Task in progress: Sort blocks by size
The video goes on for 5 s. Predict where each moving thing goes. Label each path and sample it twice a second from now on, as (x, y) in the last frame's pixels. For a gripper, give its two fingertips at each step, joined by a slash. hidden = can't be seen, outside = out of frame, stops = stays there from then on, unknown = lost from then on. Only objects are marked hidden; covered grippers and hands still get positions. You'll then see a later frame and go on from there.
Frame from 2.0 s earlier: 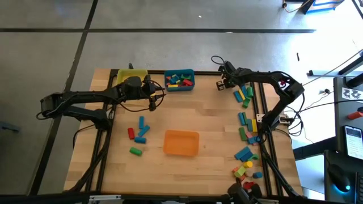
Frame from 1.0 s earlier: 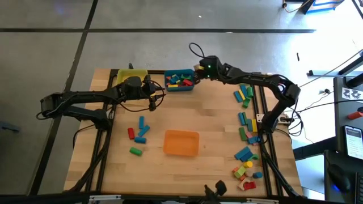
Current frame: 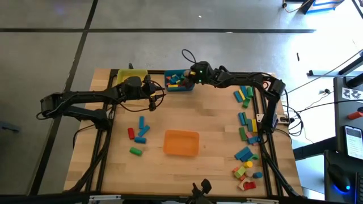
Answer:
robot's right gripper: (186, 77)/(187, 76) (185, 77)/(188, 75) (194, 81)/(197, 77) (206, 110)/(208, 105) (220, 127)/(223, 123) (230, 108)/(234, 104) (239, 101)/(243, 97) (244, 101)/(249, 98) (245, 107)/(249, 104) (243, 108)/(246, 105) (245, 107)/(247, 106)

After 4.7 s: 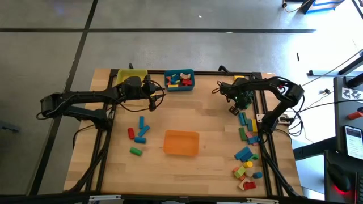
green block: (247, 101) (245, 94) (226, 83) hidden (184, 78) (183, 80) stops
robot's right gripper: (244, 107)/(246, 106) (245, 105)/(246, 104) (225, 87)/(226, 86) (192, 74)/(194, 73) (185, 79)/(186, 78) (184, 83)/(186, 80) (190, 81)/(194, 76) (208, 94)/(211, 88) (215, 120)/(218, 114) (226, 147)/(227, 139) (237, 174)/(236, 165)

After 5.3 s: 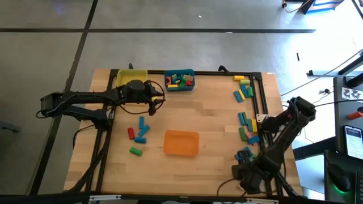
robot's right gripper: (241, 178)/(240, 170) (239, 177)/(237, 169) (239, 177)/(237, 169) (238, 175)/(236, 169) (239, 168)/(237, 162) (233, 159)/(232, 153) (214, 137)/(214, 132) (196, 106)/(197, 101) (188, 78)/(191, 74) (189, 80)/(191, 76) (187, 82)/(192, 76)

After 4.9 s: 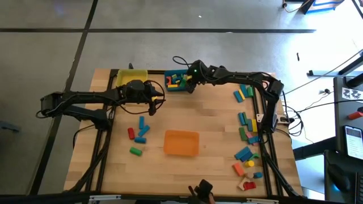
orange rectangular block: (238, 169) (238, 169) (238, 169) (238, 169) (238, 169) (238, 169) (238, 169) (237, 167) (221, 152) (200, 122) (186, 93)
robot's right gripper: (187, 81)/(191, 76) (188, 85)/(193, 78) (203, 118)/(206, 108) (215, 144)/(218, 134) (233, 157)/(239, 149) (235, 169)/(242, 163) (235, 171)/(241, 166) (233, 170)/(236, 166) (216, 153)/(218, 149) (199, 125)/(201, 120) (183, 94)/(185, 89)

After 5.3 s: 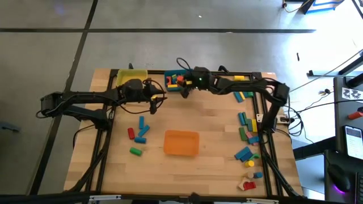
blue cylinder block: (242, 119) (242, 119) (242, 119) (242, 119) (242, 119) (242, 119) (242, 119) (241, 119) (239, 119) hidden (204, 104)
robot's right gripper: (177, 82)/(180, 78) (175, 78)/(178, 74) (178, 78)/(182, 72) (216, 90)/(222, 85) (234, 115)/(241, 112) (237, 119)/(243, 117) (237, 120)/(242, 117) (235, 120)/(240, 118) (235, 120)/(237, 119) (224, 112)/(226, 111) (207, 103)/(208, 102)

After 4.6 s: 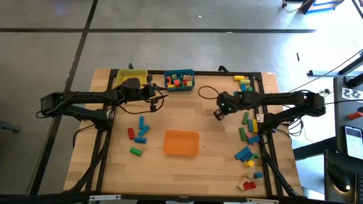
blue cylinder block: hidden (204, 104) (197, 120) (191, 130) (188, 135) (184, 139) stops
robot's right gripper: (221, 109)/(222, 108) (204, 105)/(206, 103) (194, 122)/(195, 120) (189, 138)/(189, 136) (190, 139)/(190, 133) (205, 127)/(207, 122) (234, 127)/(239, 124) (239, 134)/(245, 132) (240, 134)/(245, 132) (241, 133)/(242, 132) (228, 128)/(229, 127)

